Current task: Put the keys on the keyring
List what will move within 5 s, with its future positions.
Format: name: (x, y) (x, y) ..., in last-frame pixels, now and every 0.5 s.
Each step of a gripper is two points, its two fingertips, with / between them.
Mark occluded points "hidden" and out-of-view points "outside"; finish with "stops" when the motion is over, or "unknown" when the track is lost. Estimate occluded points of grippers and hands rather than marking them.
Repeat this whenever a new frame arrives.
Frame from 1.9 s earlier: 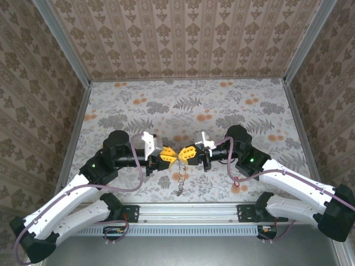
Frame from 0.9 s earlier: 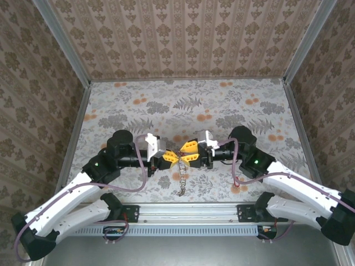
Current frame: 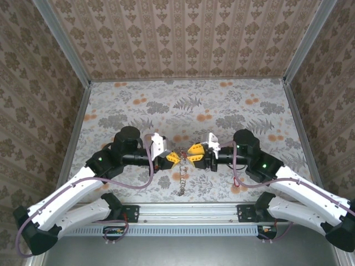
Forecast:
robot's right gripper: (187, 158)/(188, 152) (182, 159)/(182, 157) (186, 161)/(186, 156) (182, 164)/(182, 164) (184, 171)/(184, 167) (183, 166)/(183, 162) (187, 161)/(187, 156) (182, 161)/(183, 156) (182, 161)/(183, 160) (183, 161)/(183, 160) (187, 165)/(189, 153)

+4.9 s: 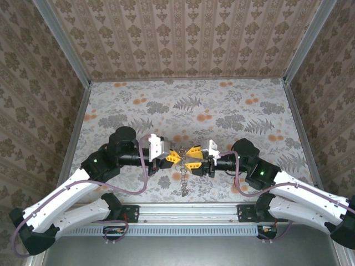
large metal keyring with small rings: (183, 172) (182, 169) (180, 165) (179, 162) stops
key with red tag: (236, 181) (236, 181) (236, 181) (235, 181) (227, 177) (219, 173) (210, 169) (210, 167) hidden hidden (210, 166)
second key with red tag: (183, 153) (179, 150) (175, 148) (172, 145) (172, 144) (174, 144) (177, 144) (176, 144) (174, 143) stops
robot's left gripper: (180, 159)/(180, 159) (178, 156)/(178, 157) (176, 153)/(176, 153) (175, 150)/(175, 151) (173, 148)/(173, 149) stops
robot's right gripper: (185, 165)/(186, 155) (206, 155)/(217, 147) (223, 174)/(236, 173) (229, 178)/(241, 179) (223, 179)/(235, 183) (200, 167)/(211, 170) (201, 167)/(212, 169) (209, 172)/(215, 174) (208, 172)/(211, 173) stops

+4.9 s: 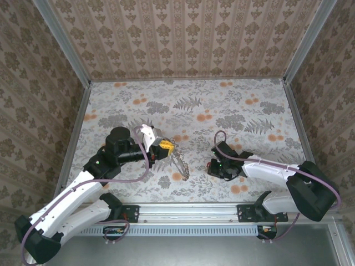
large metal keyring with small rings: (178, 160) (179, 160) (180, 163) (180, 171) (178, 176) (177, 176) (178, 176) (179, 176) (174, 175) (170, 174) (174, 175)
key with red tag: (210, 166) (210, 167) (203, 161) (191, 155) (184, 159) (184, 165) (183, 164) stops
second key with red tag: (172, 143) (173, 143) (175, 146) (178, 152) (181, 156) (182, 156) hidden hidden hidden hidden hidden
robot's left gripper: (173, 147)/(173, 147) (173, 147)/(173, 147) (174, 149)/(174, 149) (178, 160)/(178, 160) stops
robot's right gripper: (210, 172)/(212, 173) (210, 171)/(211, 171) (206, 157)/(206, 157) (188, 147)/(188, 146) (184, 154)/(184, 154) (183, 162)/(183, 162) (184, 157)/(184, 156) stops

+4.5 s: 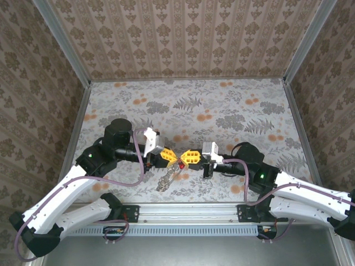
large metal keyring with small rings: (170, 174) (174, 175) (178, 175) (183, 176) (179, 175) (175, 175) (175, 174) (178, 174) (182, 173) (180, 173) (177, 173)

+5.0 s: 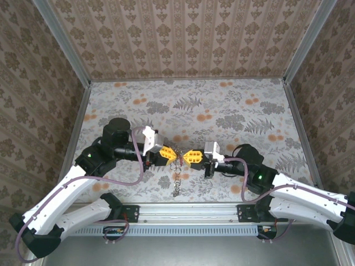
large metal keyring with small rings: (177, 173) (177, 172) (177, 170) (181, 168) (184, 164) (185, 166) (180, 165) (179, 169) (178, 171) (177, 173) (177, 174)
key with red tag: (181, 160) (183, 159) (185, 158) (202, 152) (194, 156) (199, 157) (199, 167) (191, 168) stops
robot's right gripper: (184, 157)/(184, 156) (185, 157)/(185, 156) (189, 155)/(189, 155) (204, 147)/(205, 147) (196, 152)/(197, 152) (198, 153)/(198, 153) (199, 164)/(199, 164) (192, 157)/(197, 150) (185, 163)/(187, 153) (183, 163)/(184, 155) (180, 163)/(181, 158)

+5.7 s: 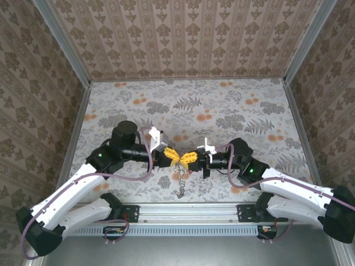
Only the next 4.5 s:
large metal keyring with small rings: (181, 175) (183, 176) (181, 176) (177, 173) (174, 169) (171, 165) stops
second key with red tag: hidden hidden hidden (183, 157) (175, 154) (166, 150) (161, 147) (159, 146) hidden hidden
robot's left gripper: (179, 158)/(179, 159) (179, 157)/(179, 161) (180, 159)/(180, 161) (180, 160)/(180, 160) (176, 158)/(176, 158) (169, 156)/(169, 156) (162, 150)/(162, 150) stops
robot's right gripper: (180, 161)/(180, 161) (182, 162)/(182, 161) (182, 162)/(182, 161) (182, 165)/(184, 154) (194, 162)/(207, 150) (189, 172)/(201, 164) (185, 172)/(192, 167) (185, 171)/(191, 166) (187, 172)/(192, 168) (187, 171)/(190, 168)

